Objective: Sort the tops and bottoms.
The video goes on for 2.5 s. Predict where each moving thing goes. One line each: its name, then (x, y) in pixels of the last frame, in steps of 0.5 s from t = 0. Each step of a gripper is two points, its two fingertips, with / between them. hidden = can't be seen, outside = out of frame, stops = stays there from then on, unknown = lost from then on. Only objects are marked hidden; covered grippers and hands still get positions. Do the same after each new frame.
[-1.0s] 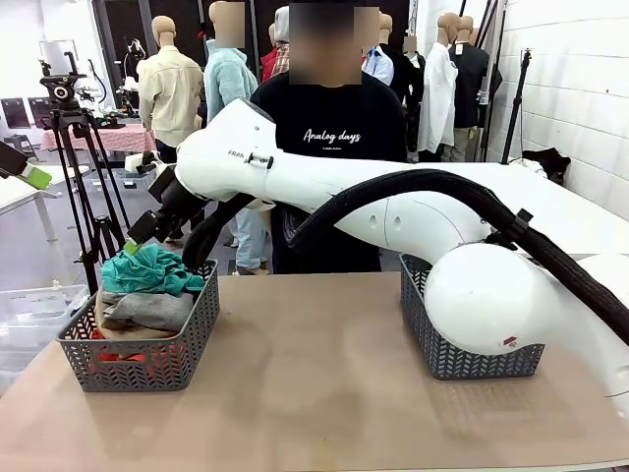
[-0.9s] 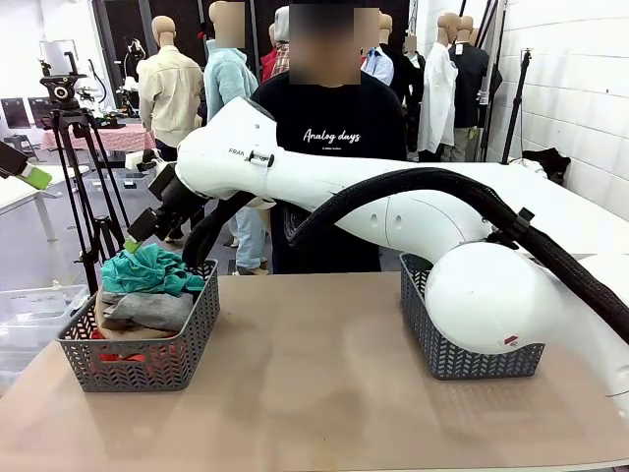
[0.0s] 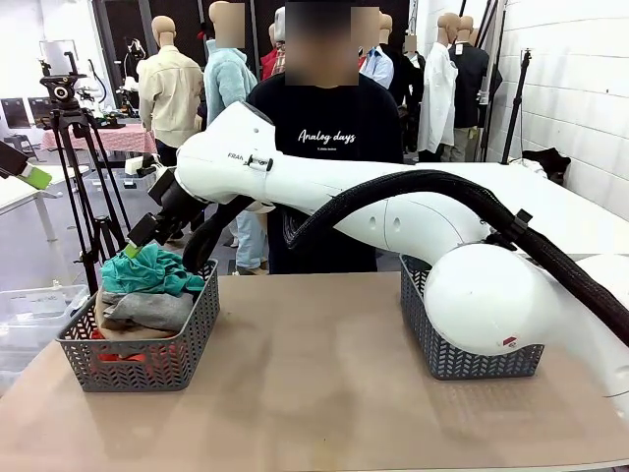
robot's right gripper: (160, 241)/(131, 251) (160, 241)/(131, 251) (170, 229)/(141, 237) (216, 230)/(188, 235) (294, 273)/(258, 279) (311, 282)/(272, 290)

